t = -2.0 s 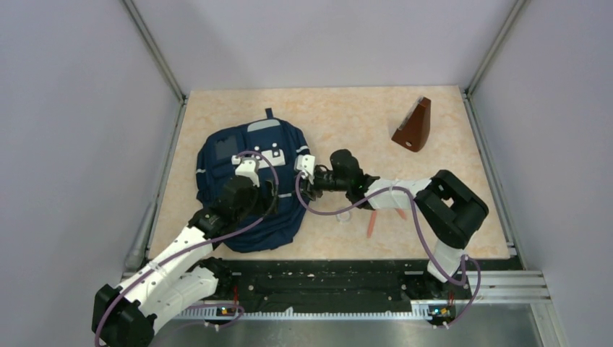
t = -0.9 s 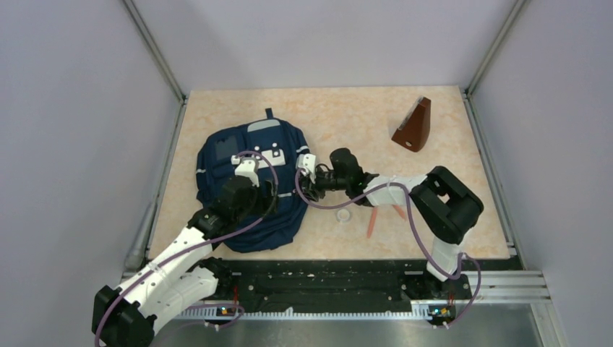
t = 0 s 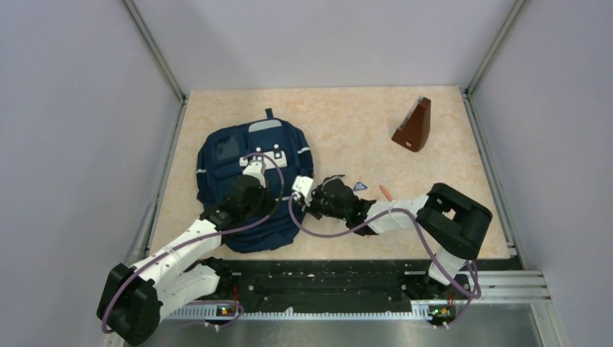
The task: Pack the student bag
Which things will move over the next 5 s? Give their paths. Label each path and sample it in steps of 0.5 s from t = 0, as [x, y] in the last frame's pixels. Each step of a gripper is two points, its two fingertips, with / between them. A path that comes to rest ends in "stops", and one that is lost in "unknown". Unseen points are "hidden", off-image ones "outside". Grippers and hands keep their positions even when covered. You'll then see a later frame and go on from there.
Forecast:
navy blue backpack: [255, 184] [255, 185] [256, 186] [256, 187] [257, 187] [260, 182] [262, 179] [263, 179] [263, 179] [264, 180] [270, 179]
robot's left gripper: [273, 202]/[275, 202] [276, 199]/[278, 199] [284, 192]/[296, 191] [288, 185]/[296, 184] [296, 183]/[296, 183] [301, 171]/[301, 171] [290, 154]/[302, 153] [273, 187]/[290, 188] [272, 209]/[290, 214] [282, 206]/[284, 206] [301, 200]/[301, 200]
robot's right gripper: [297, 203]/[297, 203] [295, 206]/[295, 206] [296, 207]/[296, 207] [298, 207]/[298, 207] [302, 206]/[303, 206] [297, 212]/[297, 212] [298, 205]/[298, 205] [304, 203]/[305, 203] [305, 203]/[305, 203] [305, 202]/[306, 202] [313, 198]/[314, 198]

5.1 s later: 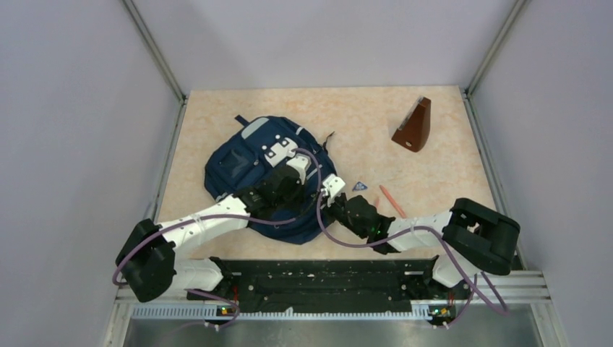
robot's left gripper: [303, 199]/[303, 199] [289, 190]/[301, 195] [282, 211]/[296, 216] [291, 215]/[291, 215] [305, 203]/[305, 203] [278, 181]/[294, 184] [281, 195]/[298, 197] [297, 198]/[303, 199] [303, 199]/[303, 199] [300, 193]/[300, 193] [282, 189]/[298, 190]
robot's right gripper: [314, 198]/[314, 198] [316, 201]/[316, 201] [315, 199]/[315, 199] [315, 199]/[315, 199] [311, 207]/[311, 207] [309, 211]/[309, 210] [307, 214]/[307, 214] [308, 214]/[308, 214] [307, 218]/[307, 218] [291, 219]/[291, 219] [284, 226]/[290, 214]

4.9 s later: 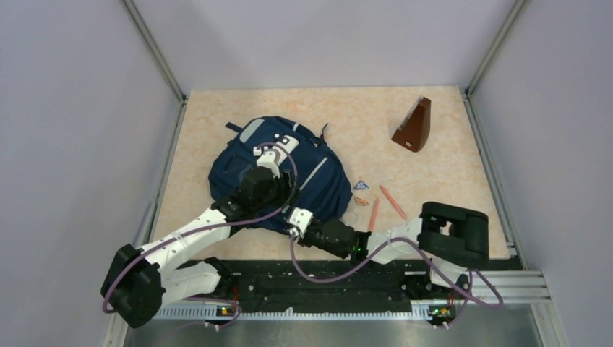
orange pen: [373, 218] [373, 218] [373, 218] [373, 218] [373, 218] [372, 218] [372, 218] [372, 218] [376, 219] [375, 216] [334, 207]
robot's left gripper: [284, 191]/[299, 191] [292, 186]/[310, 193] [304, 189]/[322, 198] [298, 184]/[314, 193] [302, 185]/[307, 187] [307, 181]/[307, 181] [300, 179]/[300, 179] stops
robot's right gripper: [283, 227]/[288, 218] [332, 189]/[349, 179] [373, 187]/[392, 187] [374, 189]/[393, 189] [373, 190]/[392, 191] [381, 204]/[394, 205] [375, 213]/[385, 214] [370, 215]/[379, 215] [374, 215]/[375, 215] [375, 211]/[376, 211] [331, 205]/[332, 205]

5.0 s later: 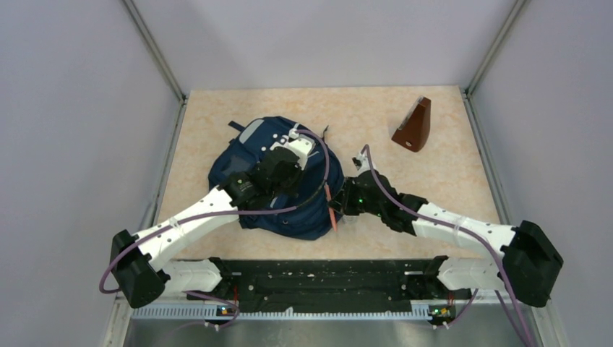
orange pen: [330, 206] [310, 192] [302, 181] hidden hidden hidden hidden hidden hidden hidden hidden
robot's right gripper: [329, 203]/[330, 203] [308, 186]/[309, 186] [303, 171]/[304, 172] [294, 163]/[296, 163] [299, 164]/[306, 166] [319, 184]/[330, 182] [372, 191]/[385, 192] [388, 201]/[401, 204] [386, 204]/[397, 207] [380, 202]/[390, 203] [381, 200]/[388, 201]

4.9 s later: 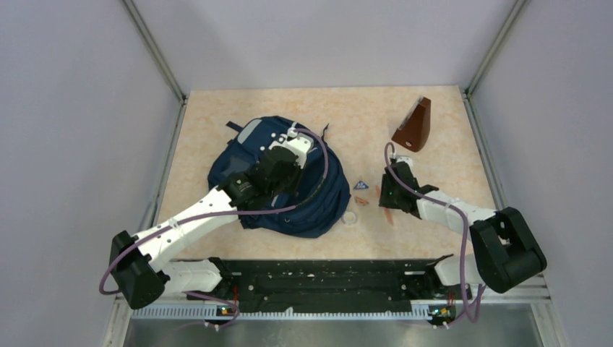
orange pen: [385, 205] [384, 205] [376, 192] [323, 195] [318, 190] [315, 186] hidden hidden hidden hidden hidden
robot's left gripper: [298, 177]/[298, 177] [299, 177]/[299, 177] [299, 178]/[299, 178] [300, 178]/[300, 178] [300, 179]/[300, 179] [301, 179]/[301, 179] [299, 178]/[299, 178] [299, 177]/[299, 177] [296, 175]/[314, 185] [281, 223]/[295, 225] [276, 229]/[289, 229]
robot's right gripper: [381, 200]/[388, 201] [383, 200]/[384, 200] [375, 186]/[375, 186] [321, 187]/[321, 187] [314, 180]/[315, 180] [312, 172]/[312, 172] [303, 164]/[305, 165] [310, 162]/[319, 165] [343, 168]/[358, 170] [350, 183]/[366, 182] [352, 188]/[367, 187]

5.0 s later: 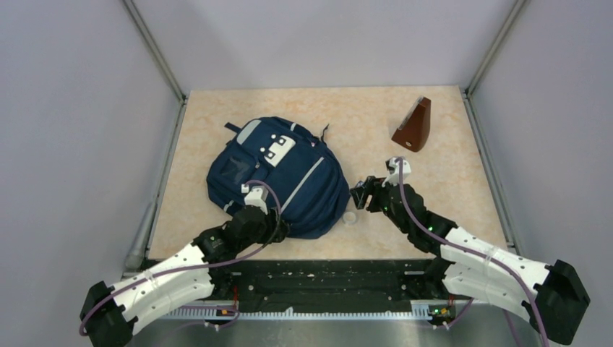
robot's left gripper: [275, 228]/[288, 228] [267, 225]/[282, 225] [272, 227]/[285, 227] [283, 228]/[287, 228] [286, 228]/[286, 228] [296, 228]/[296, 228] [308, 227]/[308, 227] [298, 215]/[312, 216] [269, 205]/[288, 202] [263, 202]/[281, 197] [259, 206]/[276, 200]
robot's right gripper: [352, 189]/[367, 187] [351, 191]/[366, 190] [351, 191]/[366, 190] [347, 198]/[361, 197] [330, 208]/[342, 206] [327, 210]/[327, 210] [323, 209]/[323, 209] [323, 207]/[334, 205] [326, 208]/[338, 201] [300, 222]/[310, 213] [299, 219]/[305, 213]

